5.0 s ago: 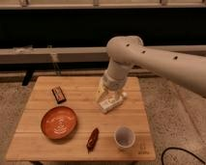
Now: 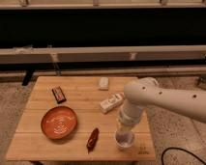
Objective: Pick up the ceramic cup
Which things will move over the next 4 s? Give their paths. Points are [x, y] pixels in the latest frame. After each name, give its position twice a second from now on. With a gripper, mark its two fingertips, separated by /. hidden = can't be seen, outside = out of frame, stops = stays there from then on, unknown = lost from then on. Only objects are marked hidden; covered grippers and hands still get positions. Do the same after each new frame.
white ceramic cup: [125, 138] [125, 138] [125, 138] [125, 138] [125, 138] [125, 138] [123, 138] [122, 136] [122, 132]
robot's right gripper: [119, 131]/[121, 130] [114, 129]/[127, 127] [105, 140]/[128, 132] [103, 144]/[126, 134] [103, 145]/[125, 136] [105, 145]/[123, 138] [110, 140]/[116, 138] [113, 134]/[114, 134] [114, 130]/[115, 129]

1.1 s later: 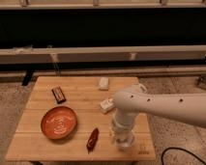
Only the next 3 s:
white ceramic cup: [125, 138] [125, 138] [125, 138] [125, 139] [123, 138] [122, 136] [122, 132]
robot's right gripper: [104, 142]/[127, 133] [103, 145]/[126, 134] [103, 146]/[125, 137] [106, 144]/[121, 137] [112, 139]/[114, 137] [113, 134]/[114, 133] [114, 129]/[115, 128]

